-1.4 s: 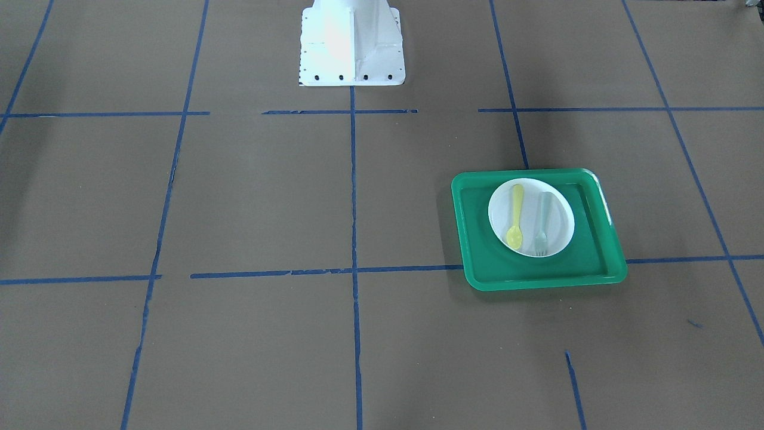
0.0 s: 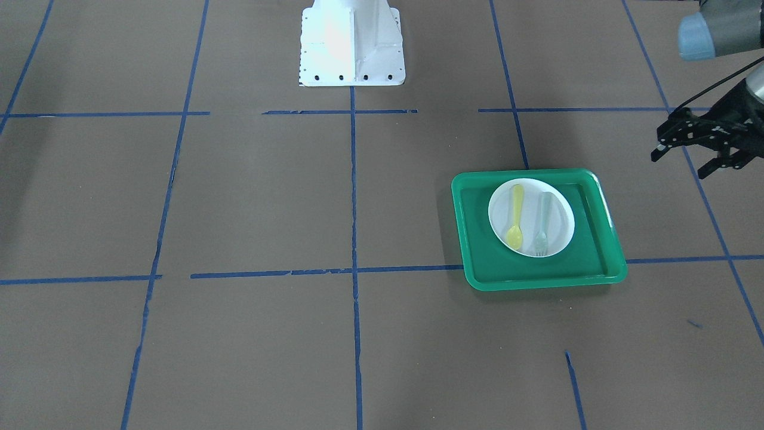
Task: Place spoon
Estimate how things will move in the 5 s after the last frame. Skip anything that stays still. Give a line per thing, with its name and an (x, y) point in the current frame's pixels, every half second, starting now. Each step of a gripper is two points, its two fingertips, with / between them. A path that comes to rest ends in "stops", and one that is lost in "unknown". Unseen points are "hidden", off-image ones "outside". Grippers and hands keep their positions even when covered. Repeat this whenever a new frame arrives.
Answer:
yellow plastic spoon: (516, 220) (516, 220) (516, 220) (516, 220) (516, 220) (519, 221) (522, 223) (519, 224) (479, 220) (479, 223) (479, 226)
robot's left gripper: (700, 178)/(654, 162) (598, 209)/(555, 194) (552, 218)/(520, 206) (535, 220)/(512, 211) (531, 223)/(508, 216) (524, 222)/(504, 215) (518, 219)/(511, 217) (524, 222)/(516, 221) (481, 218)/(473, 218) (475, 221)/(467, 222) (477, 222)/(469, 223)

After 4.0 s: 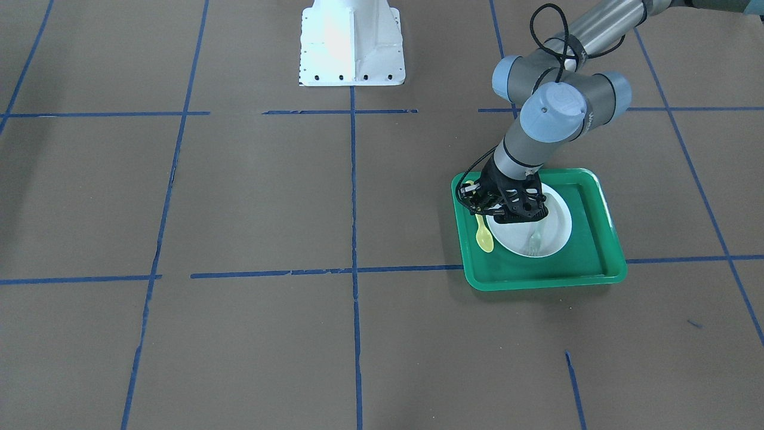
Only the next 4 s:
robot's left gripper: (481, 218)/(473, 218) (475, 221)/(467, 222) (477, 222)/(469, 223) (482, 227)/(473, 227) (490, 226)/(467, 226) (511, 226)/(477, 227) (623, 234)/(576, 231) outside/(741, 200) outside

